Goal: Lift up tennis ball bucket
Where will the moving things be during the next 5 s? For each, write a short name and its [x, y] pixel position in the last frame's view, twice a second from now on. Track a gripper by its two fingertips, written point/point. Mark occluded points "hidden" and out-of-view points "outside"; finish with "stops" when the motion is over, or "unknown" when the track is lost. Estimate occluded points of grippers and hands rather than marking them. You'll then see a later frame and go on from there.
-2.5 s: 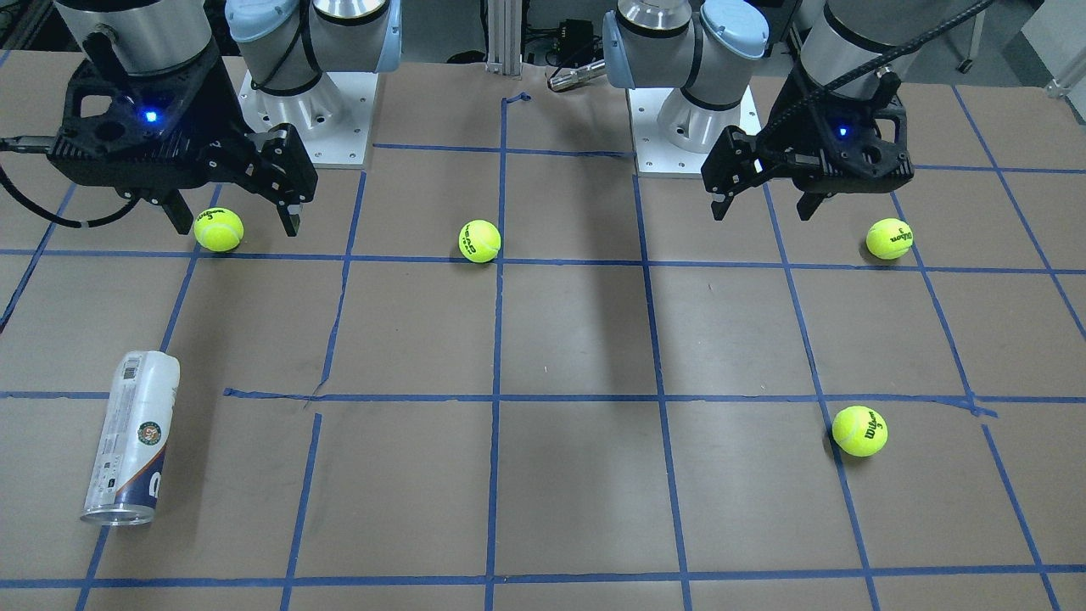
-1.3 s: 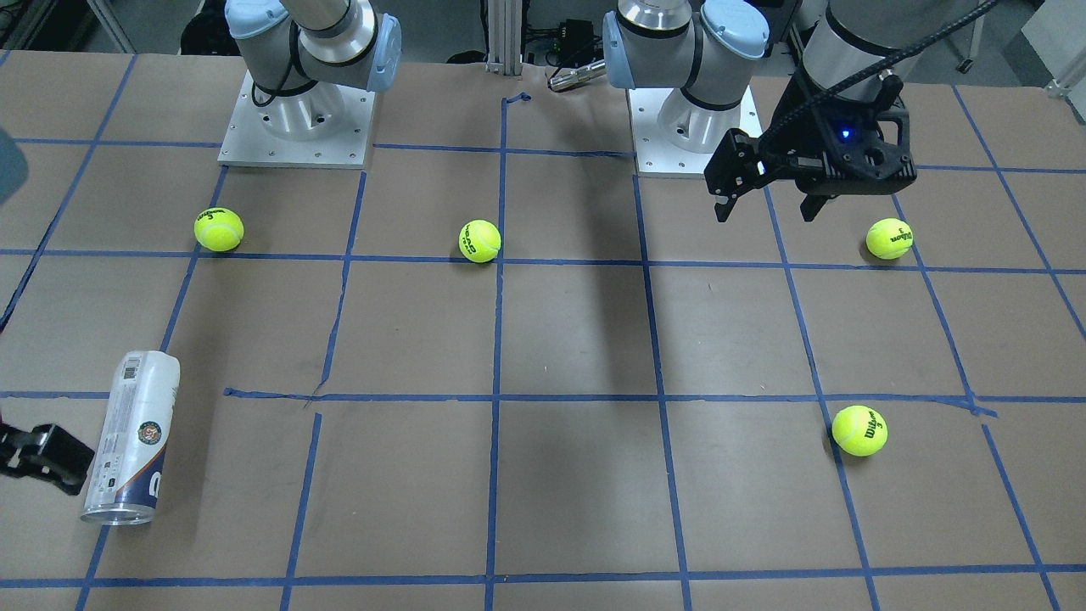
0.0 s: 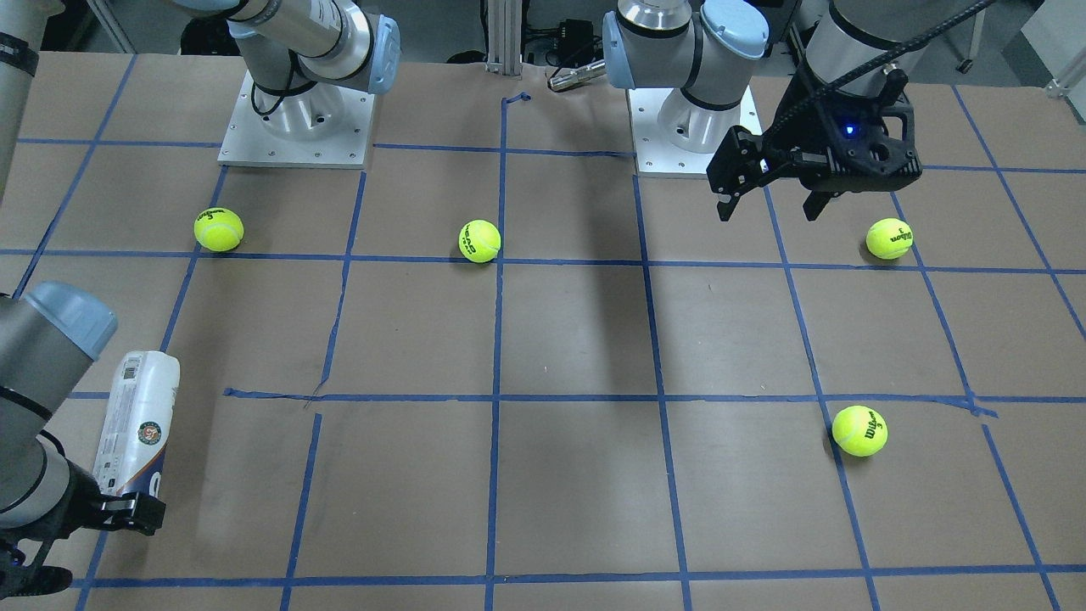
white tennis ball can: [132, 436] [132, 436] [152, 436] [212, 434] [280, 430] [415, 402] [487, 402] [523, 409] [531, 423] [539, 436] [541, 440]
robot's left gripper: [804, 216]/[725, 216] [805, 215]/[726, 216] [804, 215]/[725, 216] [807, 214]/[728, 216] [823, 215]/[743, 217] [893, 208]/[811, 211] [922, 206]/[840, 209] [925, 206]/[844, 209] [925, 206]/[844, 209] [922, 206]/[841, 209] [910, 212]/[831, 214]
robot's right gripper: [151, 526]/[73, 529] [158, 513]/[84, 516] [156, 512]/[91, 516] [159, 512]/[90, 520] [332, 475]/[264, 508] [515, 393]/[484, 443] [581, 381]/[578, 429] [604, 376]/[608, 422] [614, 382]/[618, 436] [516, 391]/[492, 461] [323, 345]/[252, 412]

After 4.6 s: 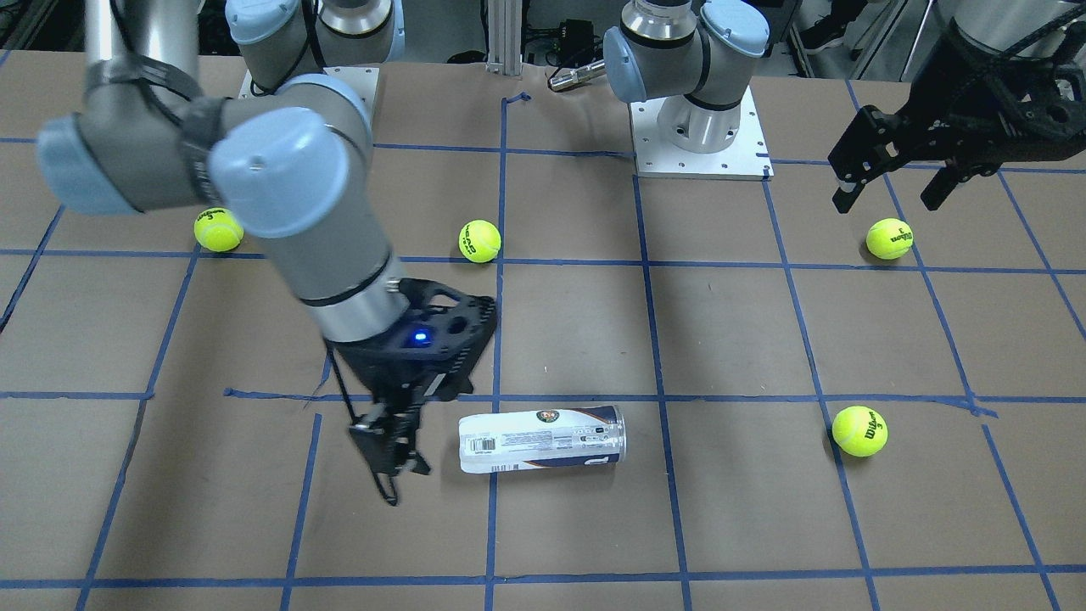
white tennis ball can: [541, 440] [541, 440] [541, 440] [541, 440] [541, 440] [541, 440] [553, 449] [581, 474] [598, 473] [611, 462] [620, 451]
robot's left gripper: [922, 206]/[841, 209] [900, 220]/[823, 221] [806, 319]/[746, 316] [745, 403]/[698, 399] [684, 433]/[645, 427] [633, 438]/[594, 429] [591, 432]/[566, 426] [598, 457]/[593, 457] [626, 465]/[622, 466] [622, 440]/[617, 439] [596, 436]/[593, 435]
robot's right gripper: [466, 389]/[427, 462] [293, 322]/[212, 382] [248, 242]/[146, 257] [266, 207]/[174, 196] [278, 209]/[183, 195] [258, 213]/[164, 195] [248, 200]/[153, 182] [249, 202]/[153, 184] [248, 206]/[153, 187] [246, 214]/[152, 195] [246, 215]/[153, 196]

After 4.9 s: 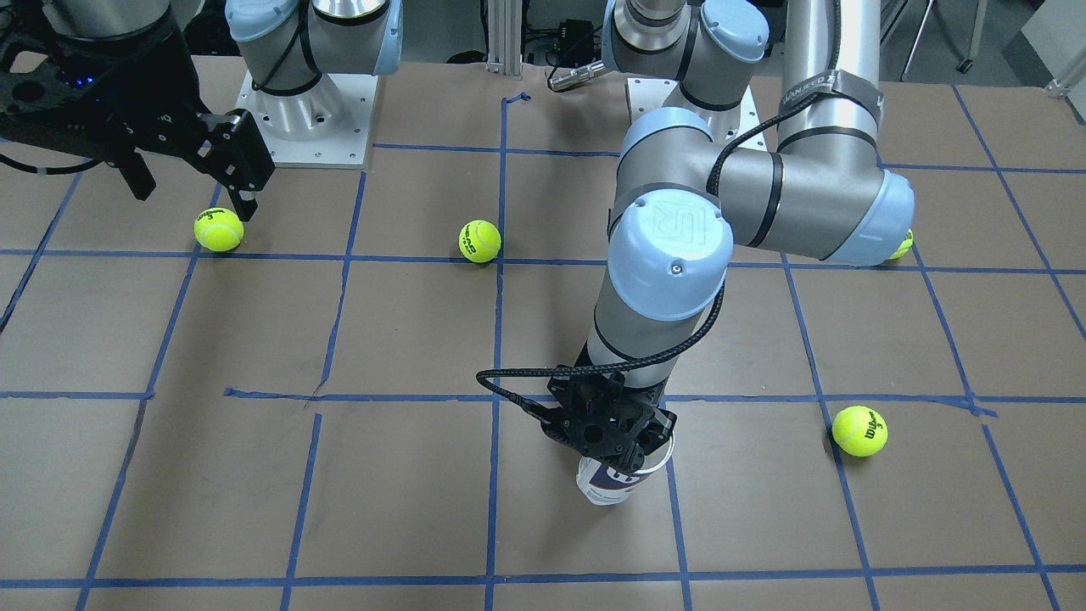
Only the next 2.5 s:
robot's left gripper: [600, 438]/[596, 436] [593, 426]/[583, 422] [626, 397]/[567, 373] [756, 333]/[660, 315] [862, 278]/[773, 277] [879, 247]/[798, 254]

